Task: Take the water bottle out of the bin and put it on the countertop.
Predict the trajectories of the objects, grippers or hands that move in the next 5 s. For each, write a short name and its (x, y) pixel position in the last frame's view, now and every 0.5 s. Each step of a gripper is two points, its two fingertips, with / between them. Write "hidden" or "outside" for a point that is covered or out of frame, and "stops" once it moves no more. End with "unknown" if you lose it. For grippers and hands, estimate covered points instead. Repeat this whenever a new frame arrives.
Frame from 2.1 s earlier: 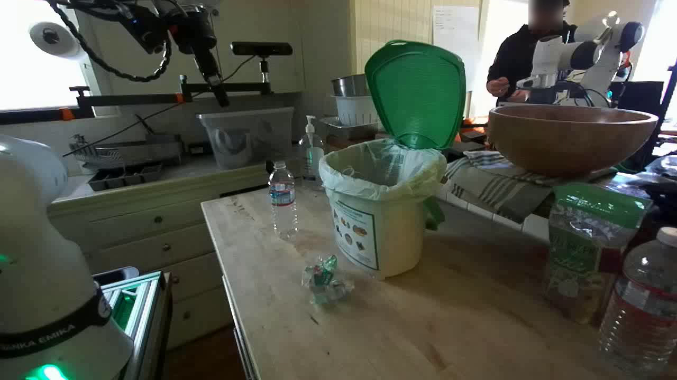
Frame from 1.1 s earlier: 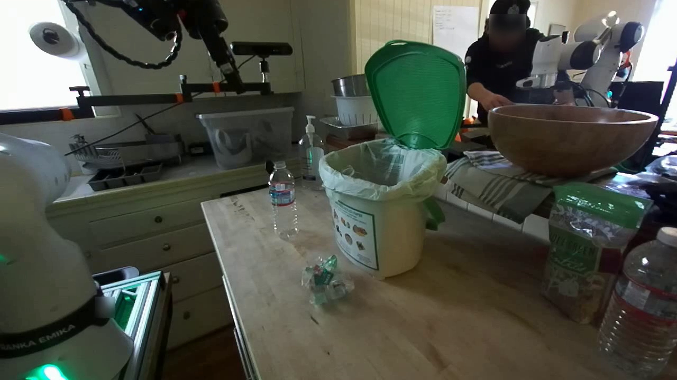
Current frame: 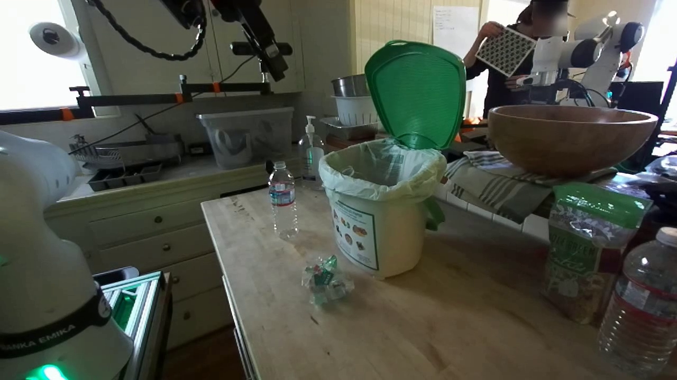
clear plastic water bottle: (370, 209) (370, 209) (370, 209) (370, 209) (370, 209) (370, 209) (370, 209) (370, 208) (370, 207) (372, 177) (358, 150)
gripper: (285, 72)/(283, 80) (309, 100)/(304, 103) (336, 132)/(323, 130) (349, 146)/(330, 142) (357, 157)/(336, 151) (357, 166)/(336, 159) (358, 170)/(335, 162) (353, 175)/(341, 170) (352, 173)/(344, 170) (355, 140)/(347, 138) (347, 97)/(339, 98)

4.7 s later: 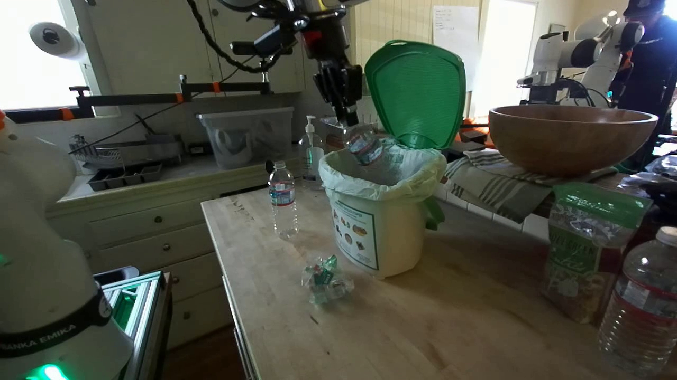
clear plastic water bottle: (372, 164) (351, 143) (329, 122) (316, 139) (309, 182) (299, 228) (289, 279) (297, 312) (314, 328) (321, 316) (323, 315)
gripper: (354, 125)/(345, 124) (340, 85)/(333, 86) (309, 58)/(303, 61) (282, 69)/(276, 73) (289, 110)/(282, 110) (286, 163)/(278, 159) (276, 214)/(270, 206) (288, 249)/(281, 238) (304, 264)/(297, 253) (310, 261)/(304, 249) (312, 265)/(306, 253)

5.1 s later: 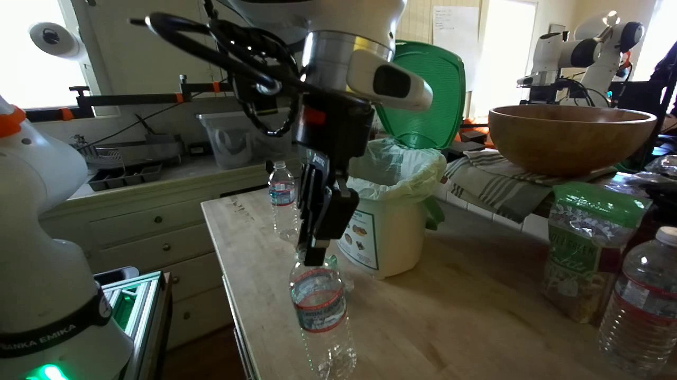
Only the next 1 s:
gripper: (312, 266)/(306, 253) (321, 269)/(304, 237) (338, 253)/(316, 222)

